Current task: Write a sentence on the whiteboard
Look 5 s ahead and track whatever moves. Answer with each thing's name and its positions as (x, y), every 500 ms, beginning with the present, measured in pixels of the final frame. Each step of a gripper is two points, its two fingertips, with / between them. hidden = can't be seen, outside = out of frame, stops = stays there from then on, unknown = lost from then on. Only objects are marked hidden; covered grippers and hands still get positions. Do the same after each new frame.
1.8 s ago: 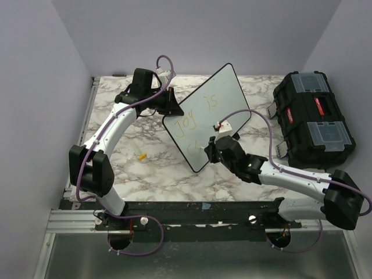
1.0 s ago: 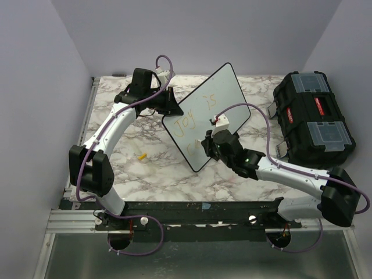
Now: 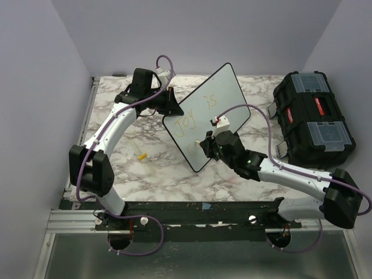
white marker with orange ink: (203, 145) (207, 141) (208, 141) (208, 141) (211, 148) (210, 145) (209, 142) (208, 138) (208, 136) (210, 137) (212, 140)
robot's right gripper: (201, 142)/(203, 142) (206, 138)/(207, 138) (207, 138)/(208, 138) (205, 139)/(207, 138) (209, 145)/(210, 145) (207, 143)/(209, 143) (205, 138)/(206, 138) (205, 135)/(206, 135) (207, 133)/(208, 133) (209, 136)/(210, 135) (210, 138)/(211, 138)

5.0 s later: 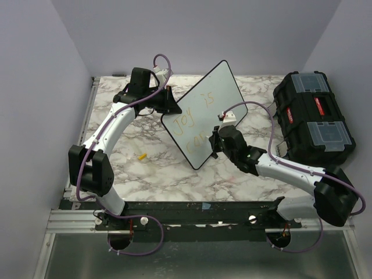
white marker with orange ink: (212, 140) (213, 139) (215, 135) (217, 132) (217, 132) (217, 132) (217, 131) (216, 130) (215, 132) stops
robot's right gripper: (210, 138)/(211, 138) (211, 138)/(212, 138) (215, 132)/(216, 132) (217, 129)/(218, 129) (216, 129)/(218, 129) (217, 130)/(218, 129) (217, 129)/(218, 129) (216, 128)/(217, 128) stops

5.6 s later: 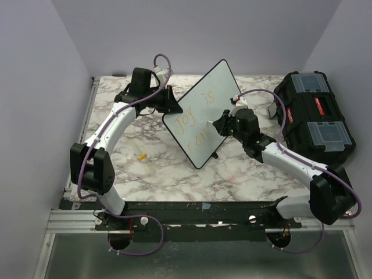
white marker with orange ink: (215, 124) (213, 123) (212, 122) (213, 125) (215, 131) (216, 134) (218, 134) (218, 128) (220, 124) stops
robot's right gripper: (215, 122)/(216, 122) (213, 120)/(214, 120) (210, 121)/(212, 120) (211, 124)/(213, 123) (214, 130)/(215, 130) (215, 133)/(216, 133) (217, 132)/(218, 132) (218, 127)/(219, 127) (220, 121)/(221, 121) stops

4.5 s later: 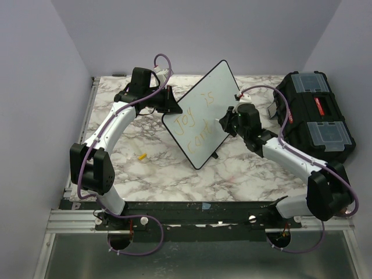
white marker with orange ink: (221, 122) (221, 122) (220, 123) (220, 127) (221, 125) (221, 119) (222, 123) (223, 125) (227, 124) (231, 120) (234, 117)
robot's right gripper: (221, 120)/(223, 120) (220, 120)/(221, 119) (218, 121)/(219, 121) (218, 126)/(219, 126) (220, 123)/(222, 123) (220, 118)/(221, 118) (221, 122)/(222, 122) (221, 123)/(223, 123) (227, 121)/(228, 121) (229, 119)/(230, 119) (235, 115)/(236, 115)

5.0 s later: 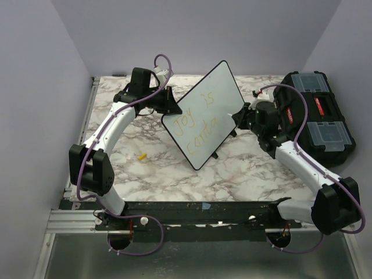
white marker with orange ink: (234, 117) (232, 116) (229, 116) (226, 117) (225, 117) (225, 120) (227, 118) (227, 116) (228, 120) (229, 123) (230, 127)
robot's right gripper: (235, 115)/(236, 115) (233, 112)/(235, 112) (228, 115)/(230, 115) (225, 116)/(226, 116) (223, 116)/(224, 116) (223, 119)/(225, 119) (226, 119)/(227, 119) (225, 115)/(226, 115) (226, 119)/(227, 119) (229, 124)/(230, 124) (229, 127)/(230, 127)

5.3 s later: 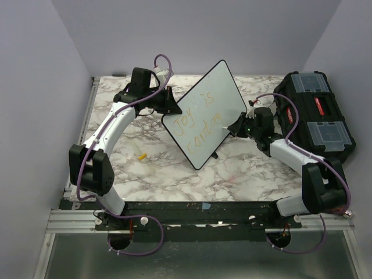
white marker with orange ink: (230, 128) (228, 119) (230, 112) (231, 115) (231, 118) (229, 118) (229, 114) (230, 116) (232, 119) (231, 113) (228, 110)
robot's right gripper: (228, 128)/(229, 128) (227, 116)/(228, 116) (231, 108)/(232, 108) (230, 114)/(231, 114) (231, 116)/(232, 116) (228, 117)/(229, 118) (227, 112)/(228, 112) (229, 116)/(230, 116) (231, 120)/(232, 120) (231, 110)/(232, 110) (226, 109)/(227, 109)

